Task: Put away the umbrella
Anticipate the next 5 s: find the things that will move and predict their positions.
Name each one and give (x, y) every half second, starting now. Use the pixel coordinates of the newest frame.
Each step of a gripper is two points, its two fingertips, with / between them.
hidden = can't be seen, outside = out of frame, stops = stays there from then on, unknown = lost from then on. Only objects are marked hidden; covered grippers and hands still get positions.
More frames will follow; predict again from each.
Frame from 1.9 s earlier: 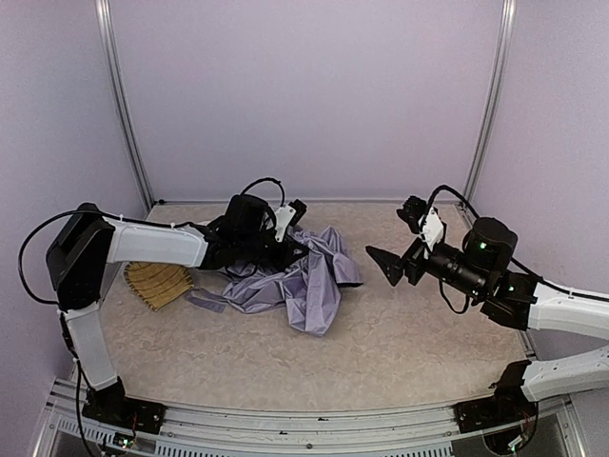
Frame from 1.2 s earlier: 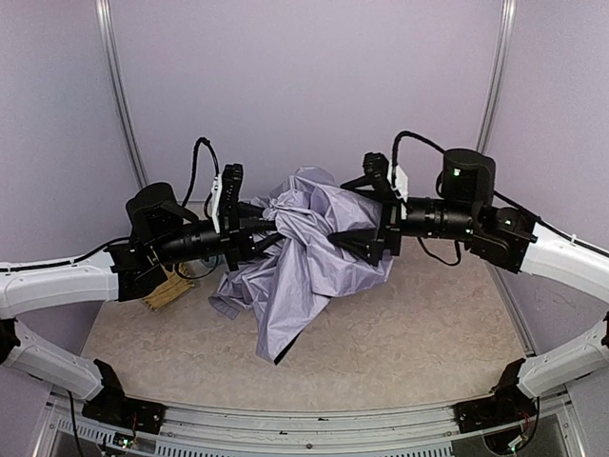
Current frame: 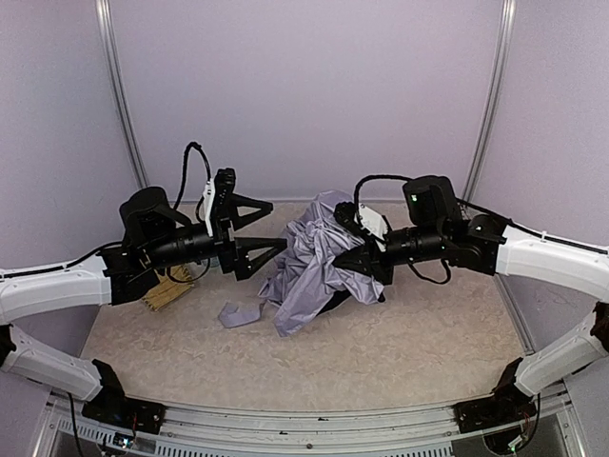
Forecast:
lavender folding umbrella: (324, 261) (355, 191) (362, 174) (364, 187) (347, 252) (327, 321) (328, 334) (330, 335) (327, 340) (322, 338) (320, 330)
robot's left gripper: (272, 207)/(285, 244) (254, 213)/(269, 240) (270, 215)/(291, 248) (278, 231)/(278, 231) (307, 220)/(307, 220) (320, 227)/(320, 227) (289, 190)/(312, 206) (264, 205)/(287, 230) (289, 315)/(295, 356) (284, 310)/(292, 342) (286, 330)/(288, 360)
robot's right gripper: (335, 260)/(337, 253) (375, 203)/(377, 196) (383, 163)/(385, 157) (382, 172)/(383, 166) (344, 281)/(343, 271) (330, 356)/(329, 348) (328, 369)/(327, 363) (326, 360)/(326, 357) (317, 373)/(317, 371) (314, 365)/(314, 362) (309, 357)/(309, 353)

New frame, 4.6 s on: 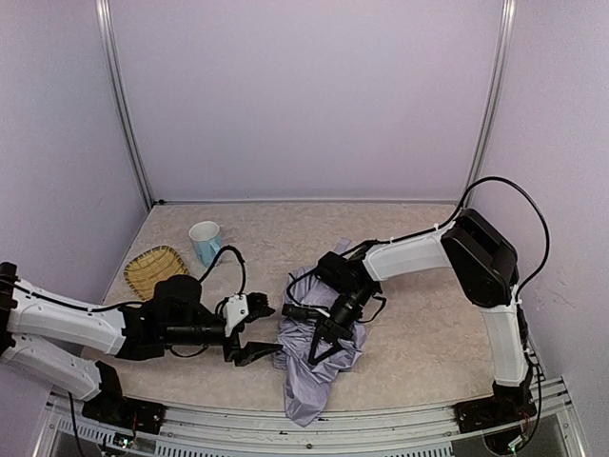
lavender folding umbrella: (322, 337) (320, 329) (316, 321) (313, 314) (310, 309) (309, 308) (310, 303) (312, 299) stops
robot's left gripper: (274, 312)/(282, 346) (286, 325)/(290, 355) (289, 314)/(292, 328) (288, 329)/(288, 330) (286, 326)/(287, 327) (287, 326)/(287, 327) (293, 319)/(294, 320) (290, 321)/(291, 322) (280, 295)/(287, 319) (290, 301)/(294, 331) (293, 312)/(294, 320)
robot's right gripper: (312, 362)/(312, 358) (309, 356)/(308, 352) (306, 351)/(304, 341) (315, 331)/(316, 309) (318, 350)/(322, 311) (299, 347)/(300, 340) (327, 288)/(327, 288) (313, 287)/(313, 287) (316, 304)/(316, 304) (314, 306)/(315, 306) (316, 303)/(320, 300)

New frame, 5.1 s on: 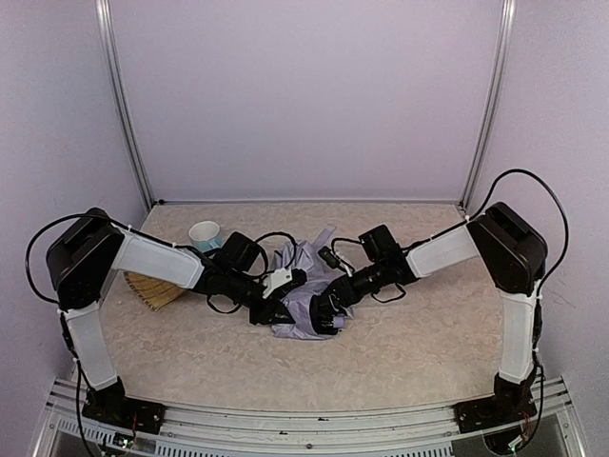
lavender folding umbrella: (309, 295) (308, 295) (308, 296) (308, 297) (309, 298) (311, 299) (318, 310) (322, 320) (325, 327) (324, 328) (324, 323)
robot's left gripper: (292, 312)/(294, 320) (292, 318)/(294, 324) (294, 321)/(295, 326) (296, 324)/(297, 328) (296, 322)/(296, 330) (263, 284)/(271, 306) (270, 310)/(280, 340) (281, 325)/(288, 364) (295, 331)/(297, 365) (302, 347)/(303, 361) (306, 344)/(307, 355)
robot's right gripper: (318, 303)/(323, 300) (347, 273)/(363, 258) (314, 332)/(321, 290) (307, 333)/(302, 293) (309, 340)/(309, 316) (307, 339)/(310, 325) (306, 351)/(310, 342) (313, 356)/(314, 352) (315, 360)/(316, 358) (313, 350)/(315, 350) (339, 307)/(348, 295)

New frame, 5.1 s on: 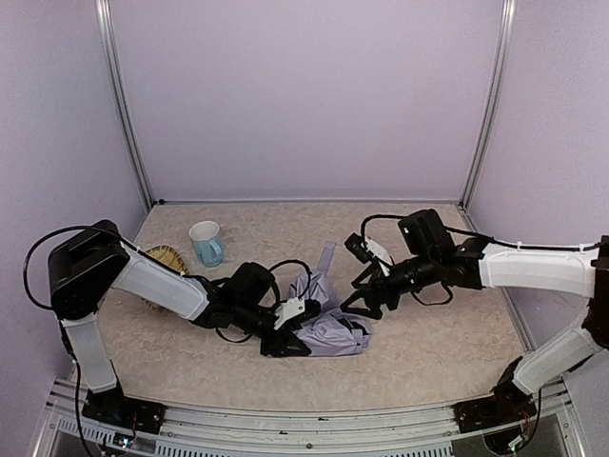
lavender folding umbrella: (324, 322) (326, 326) (327, 326) (327, 328) (329, 333) (331, 335) (337, 330) (341, 326) (342, 324) (336, 326) (330, 335)
robot's left gripper: (308, 344)/(308, 354) (314, 349)/(314, 357) (315, 351)/(315, 357) (289, 331)/(290, 351) (292, 326)/(296, 360) (316, 330)/(315, 360) (327, 326)/(327, 349) (326, 327)/(327, 344) (326, 330)/(326, 342) (326, 332)/(325, 343) (291, 309)/(292, 334)
robot's right gripper: (341, 309)/(353, 287) (334, 358)/(338, 317) (338, 360)/(338, 340) (335, 362)/(336, 350) (335, 365)/(335, 358) (335, 361)/(335, 358) (343, 341)/(347, 331) (356, 318)/(366, 290) (342, 349)/(343, 308) (342, 339)/(342, 326) (337, 353)/(336, 341)

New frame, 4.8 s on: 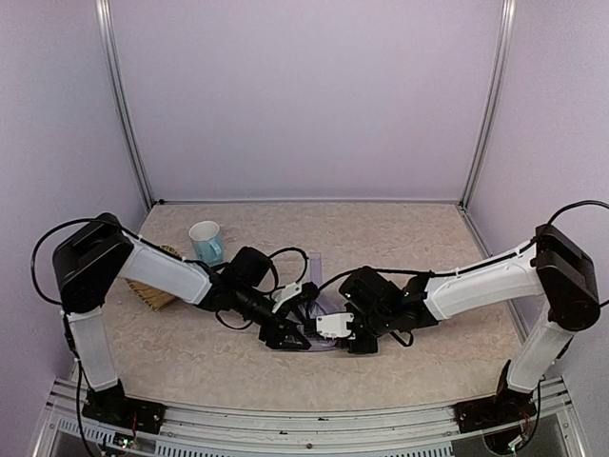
lavender folding umbrella: (330, 328) (329, 343) (331, 350) (336, 347) (340, 341) (341, 336) (339, 339) (335, 344) (333, 349) (335, 350) (341, 348)
robot's left gripper: (308, 328)/(308, 346) (281, 321)/(283, 346) (312, 337)/(311, 369) (318, 343)/(317, 359) (323, 340)/(323, 351) (323, 339)/(324, 348) (324, 346)/(323, 353) (317, 341)/(316, 354) (291, 336)/(290, 361) (316, 336)/(315, 364) (326, 339)/(326, 362)
robot's right gripper: (338, 345)/(337, 333) (336, 363)/(335, 353) (334, 366)/(334, 361) (336, 359)/(337, 352) (348, 324)/(360, 299) (365, 318)/(378, 277) (347, 359)/(345, 317) (339, 354)/(339, 340) (337, 367)/(336, 355) (335, 364)/(335, 358) (340, 358)/(341, 351)

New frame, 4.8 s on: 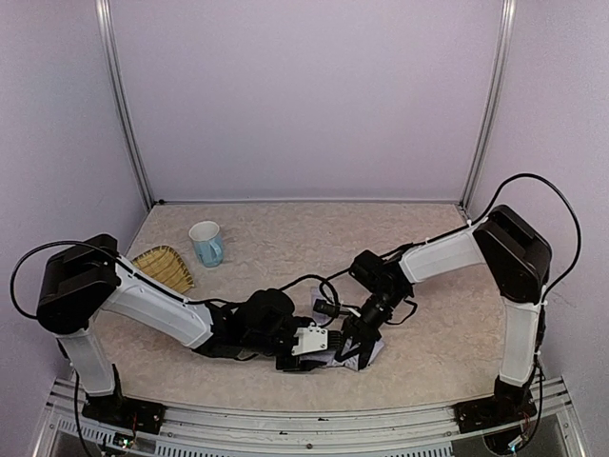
lavender folding umbrella: (338, 349) (346, 347) (352, 345) (352, 345) (352, 343) (353, 341) (354, 340) (354, 337) (354, 336) stops
robot's left gripper: (323, 337)/(322, 363) (335, 338)/(335, 360) (336, 340)/(336, 361) (337, 339)/(337, 360) (336, 338)/(336, 359) (338, 338)/(338, 357) (339, 338)/(338, 357) (338, 337)/(338, 353) (338, 336)/(338, 349) (339, 335)/(338, 346) (335, 334)/(335, 343)
robot's right gripper: (338, 360)/(337, 355) (347, 348)/(354, 328) (350, 261)/(376, 249) (308, 300)/(330, 288) (326, 296)/(326, 296) (367, 296)/(367, 296) (355, 274)/(355, 274) (359, 270)/(365, 269) (355, 327)/(361, 308) (366, 352)/(362, 311) (357, 343)/(353, 322)

